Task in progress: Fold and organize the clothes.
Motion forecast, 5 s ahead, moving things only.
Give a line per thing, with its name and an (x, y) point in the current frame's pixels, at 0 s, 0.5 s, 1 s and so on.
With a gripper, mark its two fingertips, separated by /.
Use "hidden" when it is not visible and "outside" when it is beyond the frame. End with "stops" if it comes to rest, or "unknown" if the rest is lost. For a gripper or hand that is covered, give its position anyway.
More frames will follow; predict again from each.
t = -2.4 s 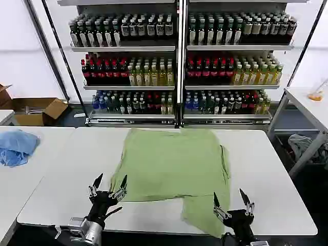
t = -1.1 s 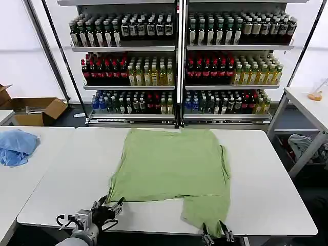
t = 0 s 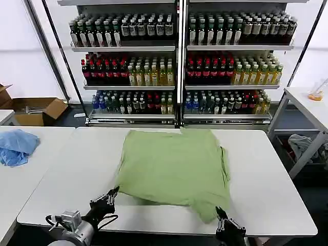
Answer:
light green polo shirt: (175, 170) (175, 164) (174, 160) (174, 159) (173, 158) (173, 158) (173, 158) (173, 158) (173, 165) (173, 174) (173, 183)
robot's left gripper: (118, 187)/(119, 187) (117, 179)/(118, 179) (117, 175)/(118, 175) (120, 169)/(120, 169) (117, 164)/(132, 168) (112, 167)/(128, 171) (115, 172)/(124, 174) (120, 178)/(120, 178) (120, 176)/(121, 176) (118, 184)/(118, 184) (101, 199)/(119, 202)
robot's right gripper: (219, 199)/(219, 199) (225, 180)/(225, 180) (221, 163)/(221, 163) (217, 157)/(217, 157) (203, 158)/(219, 152) (206, 164)/(223, 159) (215, 176)/(232, 175) (220, 180)/(220, 180) (220, 181)/(220, 181) (225, 195)/(225, 195) (219, 215)/(239, 212)

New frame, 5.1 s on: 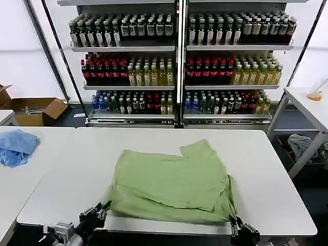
light green polo shirt: (173, 185) (173, 187) (173, 187) (173, 187) (173, 187) (172, 186) (171, 186) (170, 186) (170, 188) (170, 194) (170, 197)
robot's left gripper: (100, 201)/(118, 204) (94, 187)/(113, 191) (101, 165)/(118, 167) (113, 152)/(128, 154) (119, 149)/(133, 151) (128, 153)/(128, 153) (128, 153)/(128, 153) (126, 150)/(126, 150) (124, 155)/(125, 155) (123, 172)/(123, 172) (114, 180)/(129, 183)
robot's right gripper: (220, 214)/(241, 210) (222, 188)/(243, 184) (209, 159)/(226, 157) (203, 147)/(218, 146) (201, 144)/(215, 143) (204, 146)/(204, 146) (202, 147)/(202, 147) (203, 143)/(203, 143) (214, 148)/(214, 148) (220, 168)/(220, 168) (210, 184)/(227, 182)

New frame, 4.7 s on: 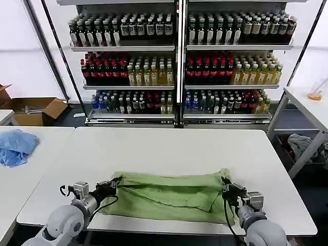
light green polo shirt: (170, 197) (170, 197) (170, 197) (169, 197) (163, 196) (132, 190) (112, 186) (126, 188) (129, 189) stops
robot's left gripper: (122, 177)/(122, 177) (113, 180)/(129, 183) (107, 180)/(124, 181) (117, 187)/(118, 187) (115, 187)/(116, 187) (78, 175)/(79, 175) (68, 154)/(69, 154) (118, 164)/(119, 164) (139, 174)/(152, 171) (112, 168)/(127, 165) (96, 179)/(112, 176)
robot's right gripper: (221, 176)/(221, 176) (210, 186)/(228, 183) (213, 190)/(231, 187) (214, 193)/(233, 192) (216, 192)/(235, 191) (214, 189)/(233, 187) (212, 189)/(230, 188) (210, 189)/(229, 187) stops

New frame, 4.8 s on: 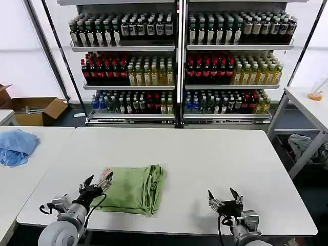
light green polo shirt: (129, 189) (129, 189) (129, 189) (127, 188) (107, 182) (88, 179) (100, 177) (135, 172) (156, 171) stops
robot's left gripper: (97, 174)/(113, 171) (99, 183)/(114, 180) (109, 181)/(111, 180) (109, 177)/(111, 176) (86, 165)/(87, 164) (64, 145)/(64, 145) (123, 172)/(123, 172) (161, 163)/(164, 165) (186, 150)/(202, 156) (139, 137)/(156, 139) (97, 148)/(115, 148)
robot's right gripper: (208, 189)/(226, 187) (211, 189)/(229, 187) (214, 188)/(233, 187) (214, 188)/(233, 186) (215, 185)/(234, 183) (213, 186)/(232, 184) (217, 186)/(236, 184) (218, 184)/(237, 182) (216, 179)/(235, 177) (194, 165)/(211, 165) (184, 158)/(185, 158)

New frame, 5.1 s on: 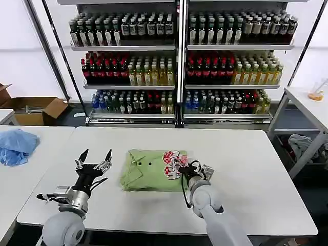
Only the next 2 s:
light green polo shirt: (156, 171) (165, 168) (173, 166) (176, 166) (176, 166)
robot's left gripper: (94, 149)/(113, 150) (85, 152)/(104, 152) (85, 154)/(104, 154) (88, 156)/(107, 156) (88, 158)/(108, 159)
robot's right gripper: (181, 159)/(181, 159) (180, 159)/(180, 159) (188, 153)/(202, 154) (202, 147)/(218, 145) (212, 155)/(231, 153)

